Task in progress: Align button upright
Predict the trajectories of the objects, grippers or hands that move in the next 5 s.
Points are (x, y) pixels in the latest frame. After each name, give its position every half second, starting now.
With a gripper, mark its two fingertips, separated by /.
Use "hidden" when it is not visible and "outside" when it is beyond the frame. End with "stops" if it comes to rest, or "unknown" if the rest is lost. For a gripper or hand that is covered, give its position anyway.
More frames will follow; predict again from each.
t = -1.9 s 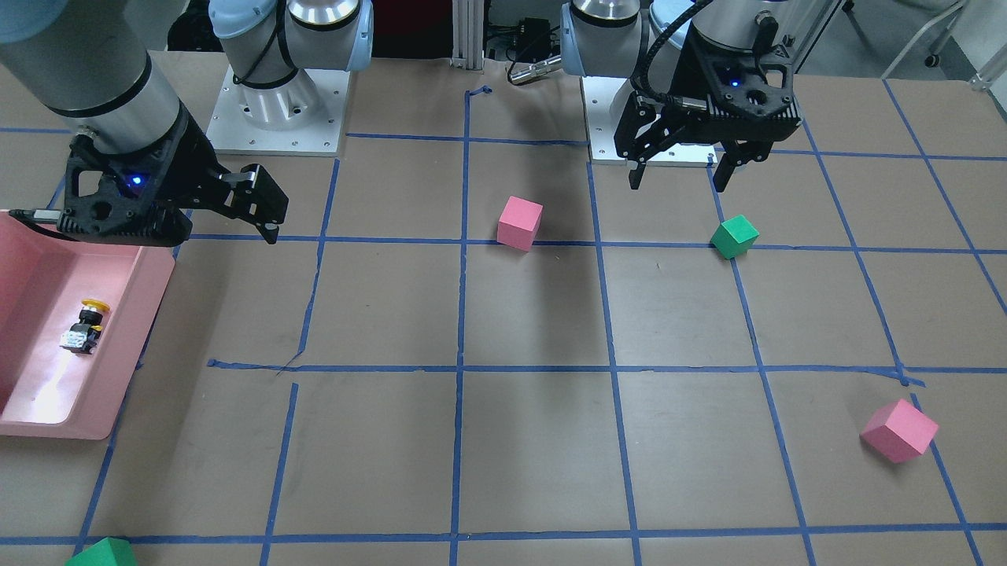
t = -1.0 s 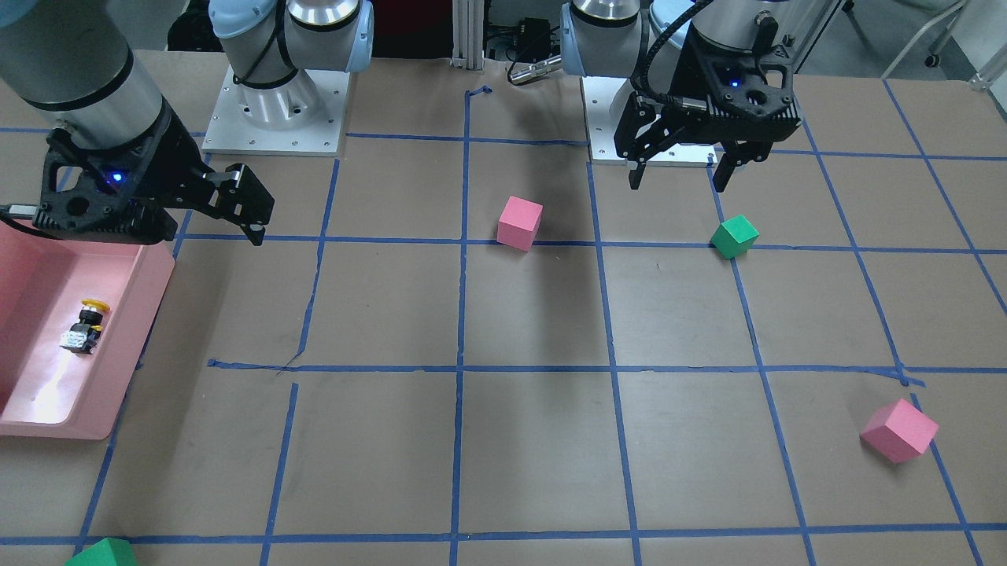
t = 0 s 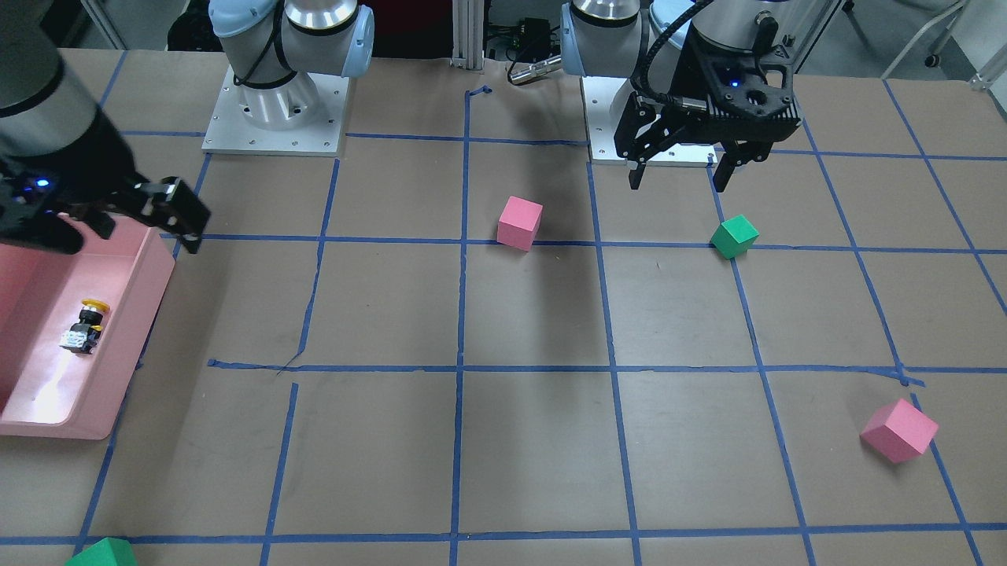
yellow-capped push button: (85, 325) (85, 325) (85, 325) (85, 325) (85, 325) (85, 325) (81, 325) (60, 324) (39, 322) (91, 335) (147, 348)
robot's right gripper: (196, 246)/(116, 233) (86, 282)/(10, 265) (60, 307)/outside (74, 312)/(12, 298) (82, 324)/(25, 310) (95, 331)/(40, 318) (104, 337)/(52, 324) (96, 337)/(70, 332) (62, 335)/(36, 330) (3, 309)/outside (87, 339)/(56, 333)

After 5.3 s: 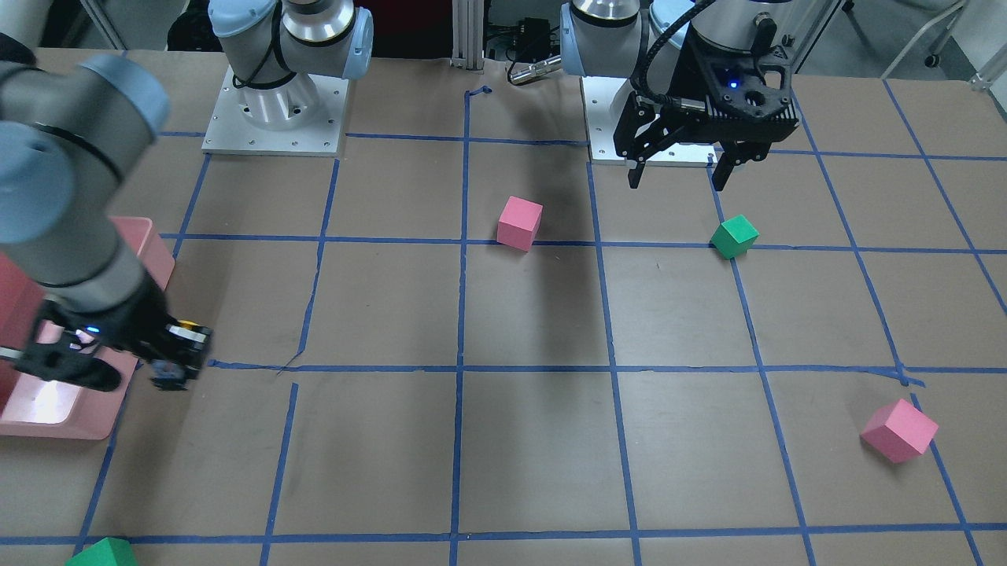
yellow-capped push button: (178, 355) (322, 401) (427, 423) (469, 426) stops
robot's right gripper: (192, 369)/(161, 362) (346, 417)/(316, 412) (444, 435)/(416, 432) (484, 438)/(458, 434) (490, 426)/(451, 421) (468, 413)/(405, 402) (339, 377)/(273, 361) (278, 295)/(209, 281) (266, 244)/(194, 229) (259, 235)/(186, 219) (259, 235)/(186, 220)

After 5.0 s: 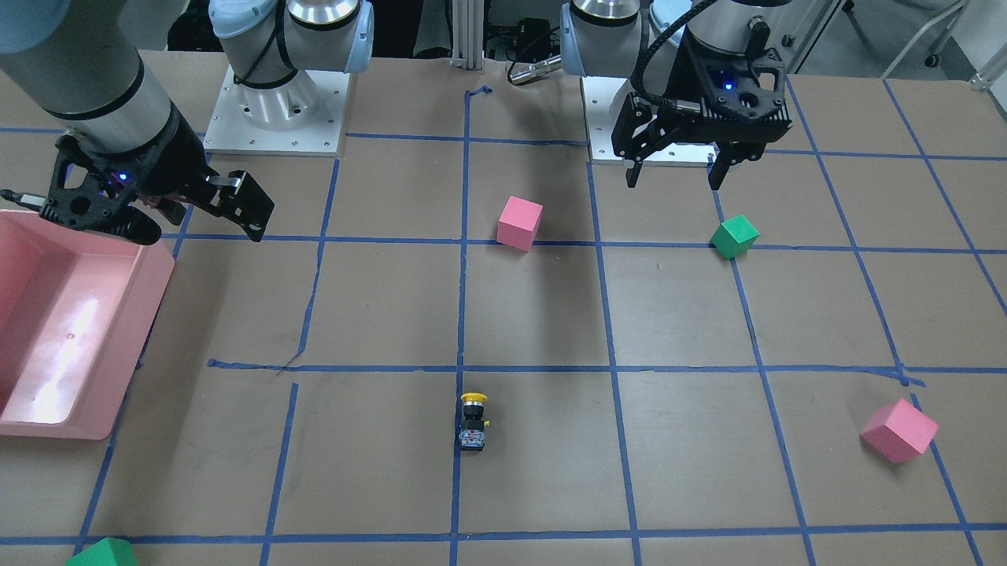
robot's left gripper: (709, 186)/(634, 184) (709, 186)/(634, 184) (709, 186)/(634, 184) (707, 186)/(632, 184) (682, 191)/(610, 186) (636, 232)/(566, 223) (571, 283)/(506, 271) (543, 321)/(483, 307) (531, 354)/(472, 339) (521, 383)/(462, 372) (517, 401)/(459, 394)

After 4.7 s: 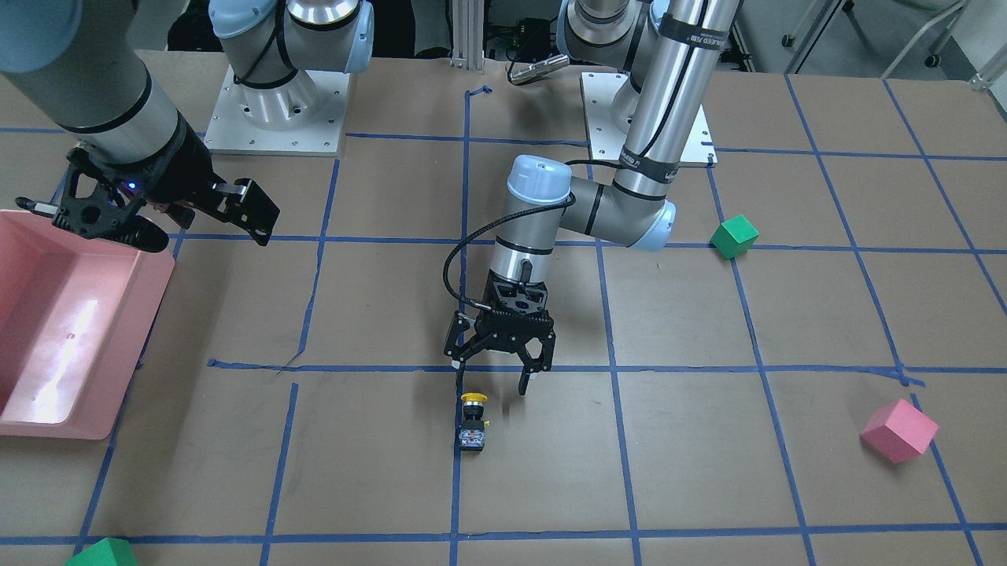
yellow-capped push button: (474, 421) (474, 421) (474, 421) (474, 421) (473, 422) (467, 424) (467, 388) (467, 354) (463, 356) (460, 358) (456, 360)
robot's left gripper: (518, 393)/(460, 384) (514, 404)/(458, 398) (505, 404)/(453, 398) (492, 404)/(453, 399) (483, 404)/(458, 401) (479, 405)/(452, 402) (487, 381)/(458, 379) (472, 326)/(445, 331) (459, 322)/(437, 333) (448, 331)/(427, 343) (461, 336)/(441, 349)
robot's right gripper: (265, 239)/(195, 223) (263, 243)/(192, 227) (255, 257)/(184, 241) (260, 255)/(189, 239) (261, 251)/(191, 235) (250, 246)/(180, 228) (247, 255)/(179, 235) (260, 255)/(193, 237) (274, 249)/(209, 232) stops

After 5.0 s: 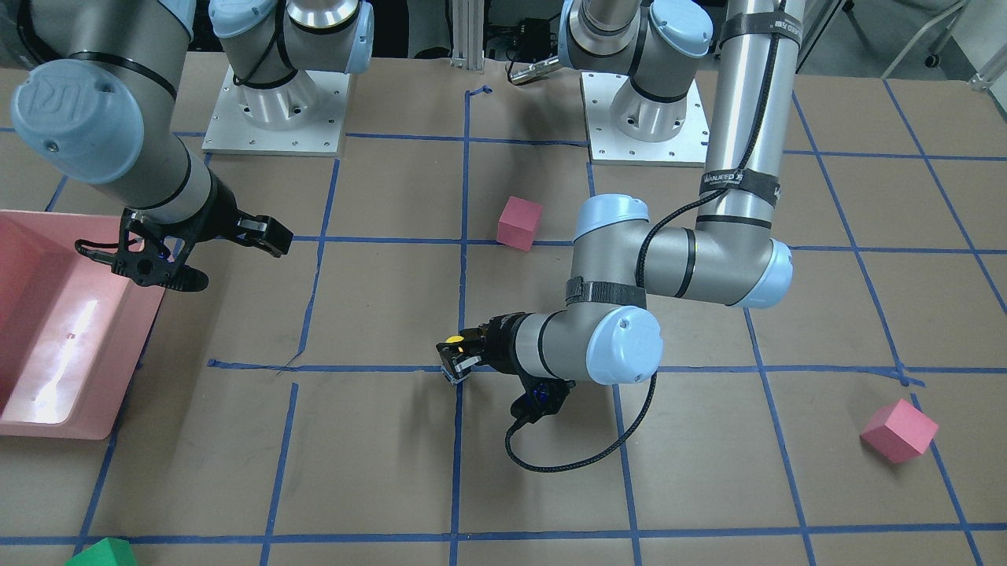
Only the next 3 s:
robot's left gripper: (460, 336)/(441, 349) (469, 332)/(443, 348) (510, 317)/(464, 347) (575, 263)/(517, 282) (679, 237)/(606, 236) (724, 220)/(645, 211) (727, 216)/(649, 208)

